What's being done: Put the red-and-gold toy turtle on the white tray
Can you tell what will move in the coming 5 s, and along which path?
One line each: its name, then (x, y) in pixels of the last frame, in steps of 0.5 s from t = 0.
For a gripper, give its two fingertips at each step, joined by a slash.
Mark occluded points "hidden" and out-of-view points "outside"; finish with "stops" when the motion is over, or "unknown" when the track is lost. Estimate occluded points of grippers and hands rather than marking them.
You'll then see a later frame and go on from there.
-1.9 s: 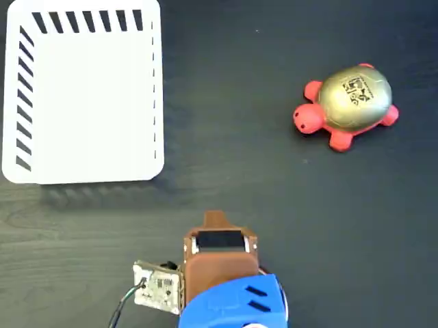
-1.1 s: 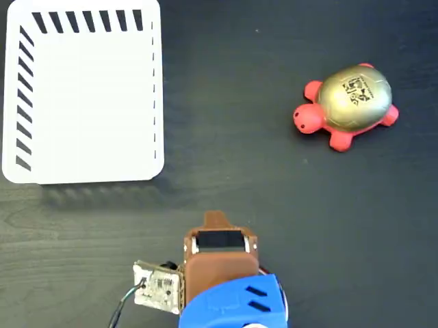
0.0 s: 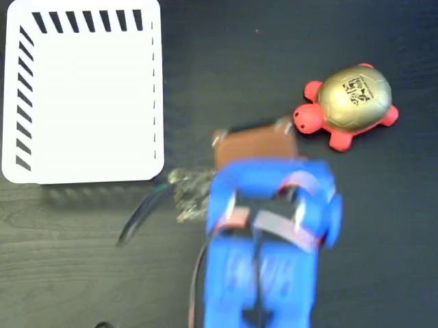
brown robot gripper: (249, 138)/(250, 146) (309, 77)/(311, 86) (344, 53)/(348, 64) (347, 46)/(353, 67) (346, 41)/(355, 70) (345, 35)/(358, 74) (337, 24)/(361, 83) (342, 15)/(371, 92) (342, 7)/(375, 97) (349, 20)/(380, 109) (350, 36)/(381, 122)

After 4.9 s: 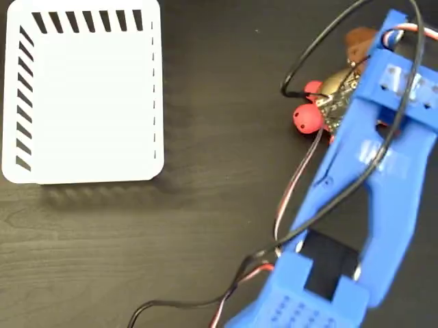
red-and-gold toy turtle: (348, 106) (348, 106) (348, 106) (348, 106) (348, 106) (348, 106) (350, 107) (354, 108) (339, 84) (262, 55) (143, 52)
brown robot gripper: (350, 34)/(381, 121) (348, 46)/(379, 129) (342, 53)/(374, 130) (338, 59)/(369, 130) (336, 63)/(367, 130) (337, 67)/(366, 130) (342, 71)/(367, 129) (348, 73)/(371, 131) (337, 48)/(353, 110) (264, 18)/(274, 85) (143, 16)/(156, 82)

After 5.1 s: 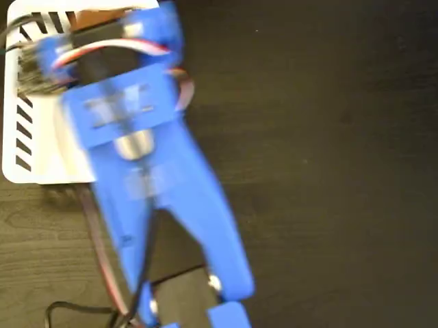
red-and-gold toy turtle: (108, 55) (79, 68) (79, 89) (80, 91) (85, 92) (95, 94) stops
brown robot gripper: (107, 19)/(123, 83) (79, 34)/(94, 97) (81, 57)/(93, 122) (81, 59)/(93, 125) (81, 52)/(93, 126) (81, 41)/(94, 127) (78, 35)/(91, 115) (83, 27)/(94, 94) (136, 69)/(146, 122) (189, 111)/(197, 150) (205, 166)/(209, 187)

